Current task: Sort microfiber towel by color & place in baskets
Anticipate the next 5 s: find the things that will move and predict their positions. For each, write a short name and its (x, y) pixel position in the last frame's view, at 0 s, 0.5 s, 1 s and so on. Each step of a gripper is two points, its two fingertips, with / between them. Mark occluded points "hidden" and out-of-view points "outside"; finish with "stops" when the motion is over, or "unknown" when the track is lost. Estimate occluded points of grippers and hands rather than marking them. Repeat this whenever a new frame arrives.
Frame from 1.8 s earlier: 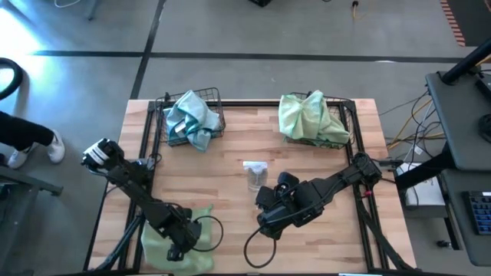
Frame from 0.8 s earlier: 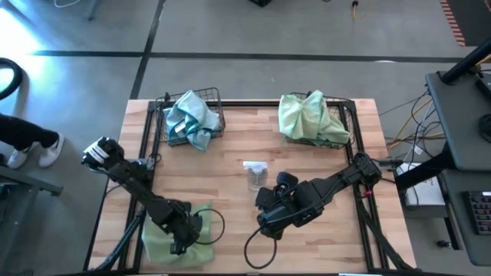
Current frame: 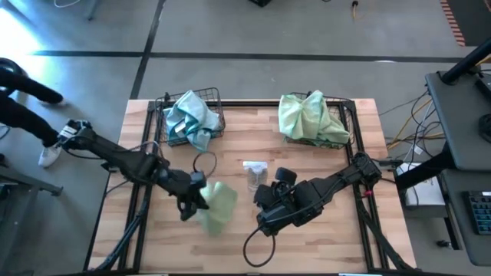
light green microfiber towel: (216, 209) (228, 204) (232, 194) (236, 185) (238, 175) (239, 160) (239, 142) (242, 135) (245, 133) (249, 141) (251, 144)
robot's left gripper: (208, 208)/(208, 208) (220, 201)/(220, 201) (224, 180)/(224, 180) (232, 176)/(232, 177) (235, 166)/(235, 167) (236, 152)/(236, 153) (233, 132)/(233, 132) (233, 126)/(233, 126) (237, 122)/(237, 122) (246, 132)/(246, 132) (250, 136)/(250, 136)
robot's right gripper: (264, 201)/(267, 193) (251, 193)/(254, 186) (243, 180)/(246, 173) (247, 163)/(251, 155) (248, 162)/(252, 154) (254, 149)/(258, 141) (255, 134)/(259, 126) (254, 136)/(259, 129) (253, 140)/(257, 133) (249, 141)/(253, 134) (250, 140)/(253, 135)

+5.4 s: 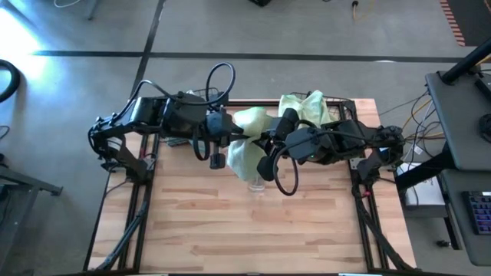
light green microfiber towel: (249, 143) (250, 143) (244, 141) (244, 145) (249, 148) (257, 142) (273, 127) (292, 105) (306, 98) (314, 107) (316, 115)
robot's left gripper: (249, 135)/(249, 135) (245, 135)/(245, 135) (234, 130)/(234, 131) (230, 129)/(230, 132) (228, 127)/(227, 137) (215, 127)/(215, 137) (191, 118)/(191, 128) (163, 108)/(164, 118) (163, 96)/(165, 106) (165, 94)/(167, 104) (152, 83)/(155, 93)
robot's right gripper: (251, 138)/(252, 137) (252, 137)/(252, 137) (251, 137)/(251, 137) (252, 137)/(252, 137) (252, 137)/(252, 137) (271, 113)/(271, 113) (297, 93)/(297, 93) (309, 73)/(309, 73) (325, 64)/(325, 64) (336, 85)/(336, 85) (340, 100)/(340, 100)

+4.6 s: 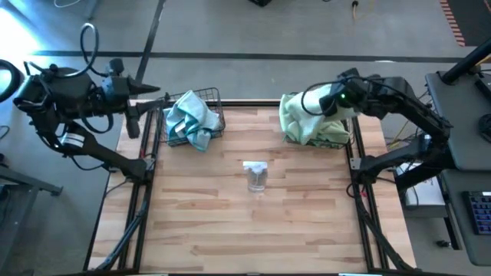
robot's left gripper: (161, 90)/(164, 100) (151, 82)/(154, 92) (147, 81)/(151, 91) (148, 81)/(151, 91) (148, 81)/(151, 91) (147, 81)/(151, 91) (145, 80)/(148, 90) (143, 80)/(147, 90) (143, 80)/(146, 90) (141, 80)/(144, 89) (138, 81)/(141, 91)
robot's right gripper: (337, 90)/(337, 90) (340, 101)/(340, 101) (339, 106)/(340, 105) (339, 107)/(341, 106) (341, 104)/(342, 103) (340, 102)/(341, 101) (339, 103)/(341, 102) (343, 100)/(345, 100) (333, 103)/(335, 102) (325, 107)/(332, 104) (301, 99)/(307, 98)

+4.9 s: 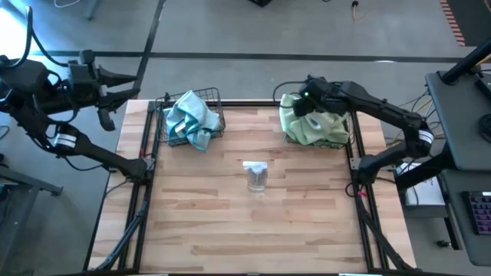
robot's left gripper: (139, 79)/(142, 89) (125, 101)/(123, 111) (140, 141)/(135, 150) (158, 147)/(156, 154) (174, 151)/(171, 159) (164, 153)/(159, 161) (162, 157)/(157, 164) (168, 164)/(162, 170) (172, 169)/(168, 175) (182, 173)/(178, 179) (188, 177)/(183, 183)
robot's right gripper: (308, 102)/(315, 101) (271, 106)/(275, 103) (267, 151)/(268, 146) (266, 167)/(268, 165) (267, 201)/(265, 195) (268, 207)/(266, 199) (270, 202)/(268, 195) (278, 200)/(276, 193) stops

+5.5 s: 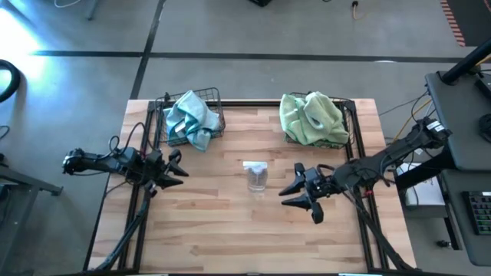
robot's right gripper: (281, 203)/(278, 196) (293, 198)/(289, 191) (305, 191)/(301, 185) (320, 182)/(315, 176) (345, 165)/(339, 159) (348, 169)/(342, 163) (337, 179)/(332, 173) (321, 190)/(317, 184) (315, 195)/(312, 190) stops

